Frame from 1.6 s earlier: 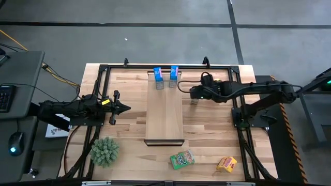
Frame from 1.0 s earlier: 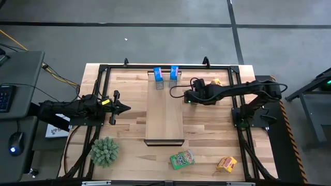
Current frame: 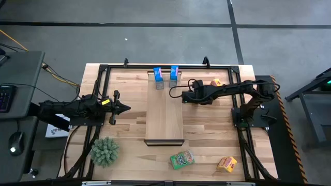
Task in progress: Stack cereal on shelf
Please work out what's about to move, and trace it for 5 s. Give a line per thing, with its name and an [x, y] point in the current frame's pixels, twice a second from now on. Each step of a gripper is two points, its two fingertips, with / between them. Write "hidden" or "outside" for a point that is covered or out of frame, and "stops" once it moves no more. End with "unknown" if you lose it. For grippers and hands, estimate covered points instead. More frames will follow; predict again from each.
green cereal box: [195, 97] [200, 99] [200, 100] [180, 98] [174, 94] stops
robot's right gripper: [193, 92]/[202, 90] [197, 92]/[202, 90] [205, 94]/[208, 92] [181, 94]/[184, 91] [171, 96]/[175, 91] [174, 93]/[177, 89] [171, 94]/[177, 86] [171, 90]/[178, 82] [192, 83]/[198, 77] [201, 92]/[201, 92] [186, 88]/[186, 88]

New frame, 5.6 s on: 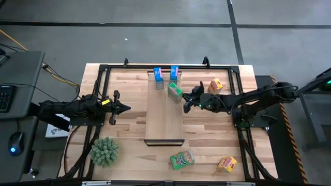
robot's right gripper: [180, 94]/[180, 94] [180, 99]/[180, 99] [180, 102]/[180, 102] [178, 103]/[178, 103] [176, 106]/[176, 106] [182, 100]/[182, 100] [179, 99]/[179, 99] [179, 102]/[179, 102] [183, 121]/[183, 121] [174, 144]/[174, 144] [191, 144]/[191, 144]

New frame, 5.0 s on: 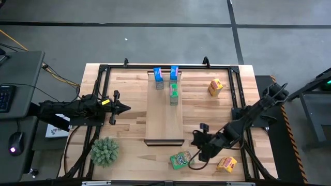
robot's right gripper: [191, 144]/[191, 144] [195, 143]/[195, 143] [194, 148]/[194, 148] [192, 156]/[192, 156] [191, 157]/[191, 157] [192, 156]/[192, 156] [192, 155]/[192, 155] [193, 156]/[193, 156] [195, 153]/[195, 153] [195, 153]/[195, 153] [190, 155]/[190, 155]

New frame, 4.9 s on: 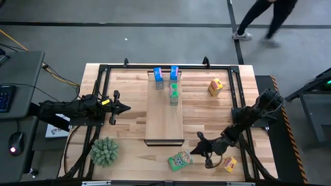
green cereal box: [180, 161] [180, 161] [180, 161] [181, 161] [185, 159] [185, 153] stops
robot's right gripper: [190, 154]/[190, 154] [189, 156]/[189, 156] [189, 158]/[189, 158] [190, 157]/[190, 157] [193, 155]/[193, 155] [194, 153]/[194, 153] [195, 153]/[195, 153] [198, 151]/[198, 151] [186, 148]/[185, 145] [188, 144]/[192, 134] [186, 155]/[196, 152]

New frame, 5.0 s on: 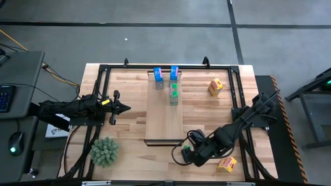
green cereal box: [187, 153] [187, 153] [187, 153] [187, 153] [185, 153] [163, 129] [148, 108] [157, 99] [156, 102] stops
robot's right gripper: [186, 155]/[196, 152] [183, 152]/[193, 151] [183, 151]/[193, 149] [184, 153]/[194, 150] [191, 160]/[195, 158] [164, 157]/[166, 153] [151, 104]/[155, 100] [158, 100]/[162, 97] [157, 104]/[161, 102] [157, 106]/[160, 104] [156, 104]/[162, 101]

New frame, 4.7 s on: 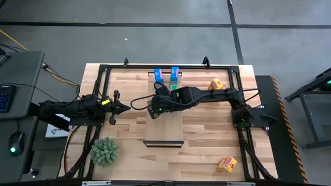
green cereal box: [156, 104] [155, 102] [155, 103] [154, 105] [153, 106] [153, 107] [153, 108] [152, 113] stops
robot's right gripper: [157, 106]/[161, 104] [155, 104]/[163, 100] [154, 108]/[162, 104] [153, 114]/[161, 109] [152, 111]/[159, 107] [152, 114]/[160, 109] [154, 110]/[161, 106] [154, 118]/[161, 112] [154, 120]/[160, 114] [158, 132]/[163, 125] [155, 133]/[160, 125]

